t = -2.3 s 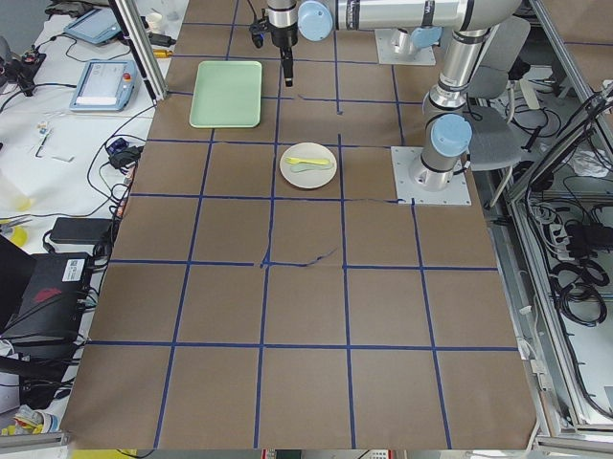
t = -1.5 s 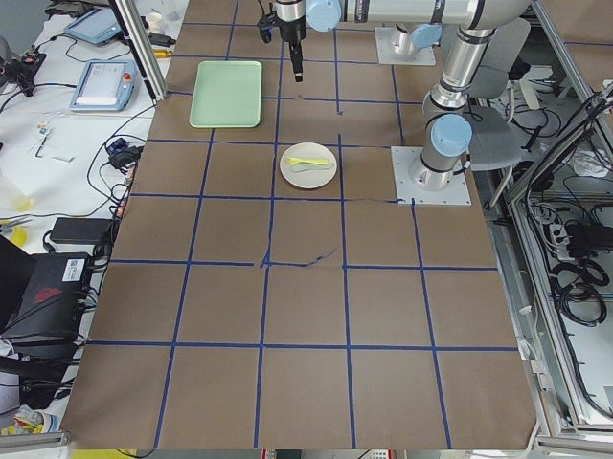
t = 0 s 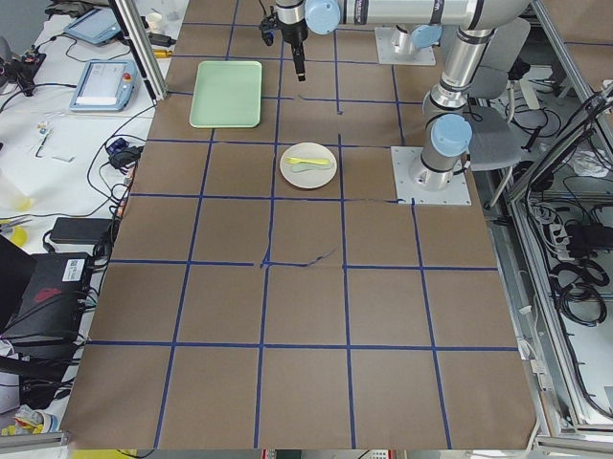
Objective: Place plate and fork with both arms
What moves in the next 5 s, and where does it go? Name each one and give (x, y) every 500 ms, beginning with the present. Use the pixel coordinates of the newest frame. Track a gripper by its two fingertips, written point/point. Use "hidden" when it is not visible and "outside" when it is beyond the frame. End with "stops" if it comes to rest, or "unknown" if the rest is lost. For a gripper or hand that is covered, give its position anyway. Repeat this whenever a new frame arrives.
robot's left gripper: (302, 82)/(299, 64) (302, 82)/(299, 65) (300, 84)/(297, 66) (299, 84)/(296, 67) (293, 91)/(290, 73) (290, 113)/(287, 94) (296, 153)/(293, 133) (302, 184)/(300, 164) (306, 193)/(306, 175) (309, 194)/(308, 179) (308, 195)/(309, 182)

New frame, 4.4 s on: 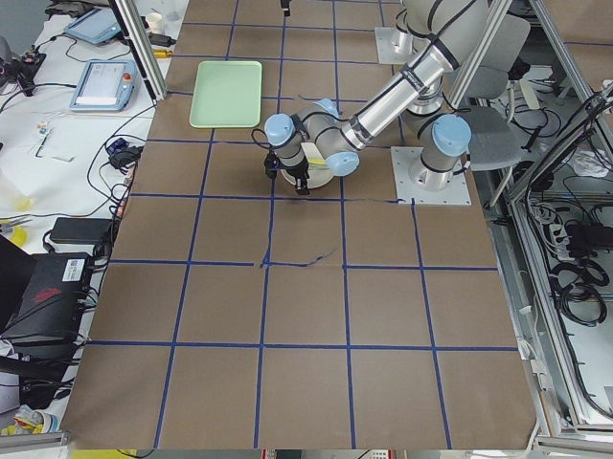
white round plate: (308, 165) (306, 165) (303, 165) (290, 152) (270, 132) (242, 106) (228, 92) stops
yellow plastic fork: (307, 161) (305, 160) (303, 160) (290, 146) (282, 137) hidden hidden hidden hidden hidden (230, 87)
pale green spoon: (310, 168) (308, 167) (306, 167) (293, 154) (284, 144) hidden hidden hidden hidden hidden (232, 94)
robot's left gripper: (308, 194)/(308, 179) (308, 195)/(309, 182) (305, 190)/(305, 188) (294, 178)/(294, 176) (276, 159)/(276, 157) (243, 123)/(244, 122) (226, 110)/(227, 108) (228, 109)/(229, 108) (228, 110)/(229, 107) (223, 115)/(226, 97) (249, 107)/(253, 88)
robot's right gripper: (286, 19)/(288, 5) (286, 19)/(288, 5) (285, 19)/(286, 5) (284, 18)/(285, 4) (284, 18)/(285, 4) (284, 18)/(285, 4) (284, 18)/(285, 4) (284, 18)/(285, 4) (284, 17)/(285, 3) (275, 21)/(276, 7) (256, 35)/(259, 22)

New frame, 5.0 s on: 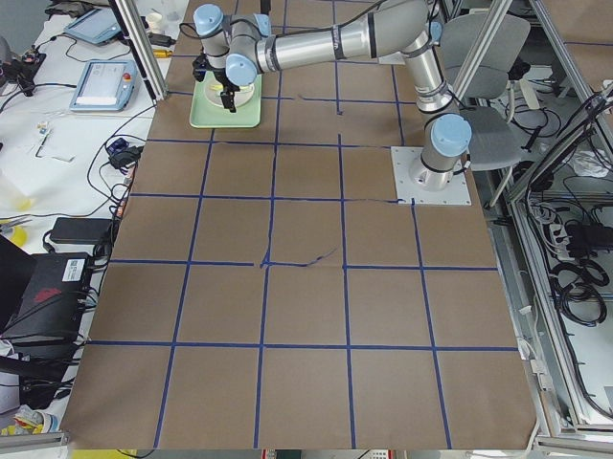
robot's left gripper: (246, 108)/(249, 90) (266, 98)/(268, 79) (271, 100)/(273, 81) (275, 102)/(277, 83) stops
robot's right gripper: (258, 33)/(261, 20) (242, 49)/(245, 41) (231, 68)/(232, 61) (233, 78)/(234, 71) (236, 84)/(236, 79) (238, 89)/(238, 84) (238, 91)/(238, 85) (236, 90)/(236, 84) stops

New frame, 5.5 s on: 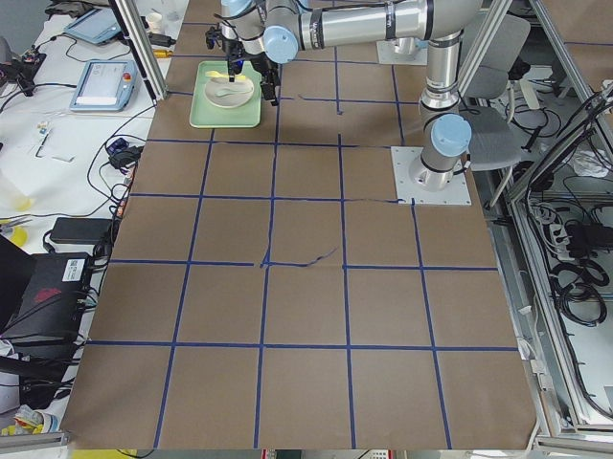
yellow plastic fork: (225, 76) (224, 68) (223, 61) hidden hidden hidden hidden hidden hidden hidden hidden
robot's left gripper: (276, 106)/(278, 88) (275, 106)/(277, 88) (275, 105)/(277, 87) (276, 105)/(278, 87) (276, 105)/(278, 87) (276, 105)/(277, 86) (272, 103)/(272, 85) (269, 94)/(269, 76) (267, 88)/(267, 70) (269, 82)/(269, 64) (270, 82)/(270, 64)
robot's right gripper: (232, 85)/(232, 84) (226, 65)/(226, 64) (229, 67)/(229, 66) (232, 74)/(232, 73) (231, 73)/(232, 67) (233, 56)/(233, 45) (248, 22)/(248, 10) outside (280, 3)/outside stops

